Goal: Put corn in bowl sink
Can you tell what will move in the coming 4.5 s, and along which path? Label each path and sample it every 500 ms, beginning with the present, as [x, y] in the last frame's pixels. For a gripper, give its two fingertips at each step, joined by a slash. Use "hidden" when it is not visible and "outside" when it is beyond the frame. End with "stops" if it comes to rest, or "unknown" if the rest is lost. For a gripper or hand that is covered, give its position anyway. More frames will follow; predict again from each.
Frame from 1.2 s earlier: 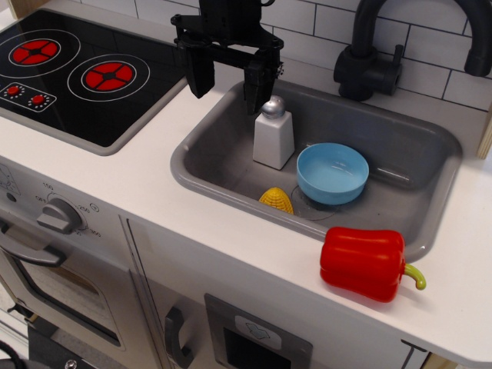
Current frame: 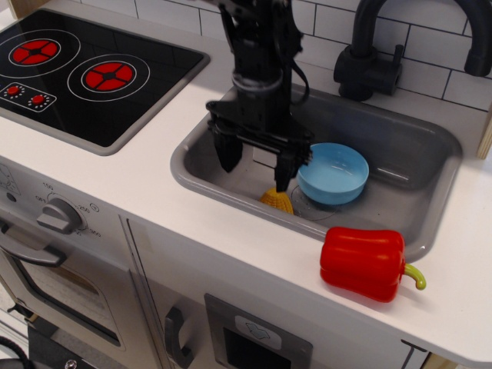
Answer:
yellow toy corn: [276, 208] [275, 207] [274, 204] [274, 197] [284, 178] [307, 150] [321, 152] [327, 164] [331, 170] [331, 169]
black robot gripper: [228, 171]/[281, 191] [234, 185]/[286, 205] [240, 192]/[288, 210] [248, 190]/[287, 203] [262, 175]/[297, 184] [286, 146]/[323, 153] [299, 147]/[337, 154] [303, 155]/[345, 164] [305, 155]/[355, 165] [307, 146]/[367, 158]

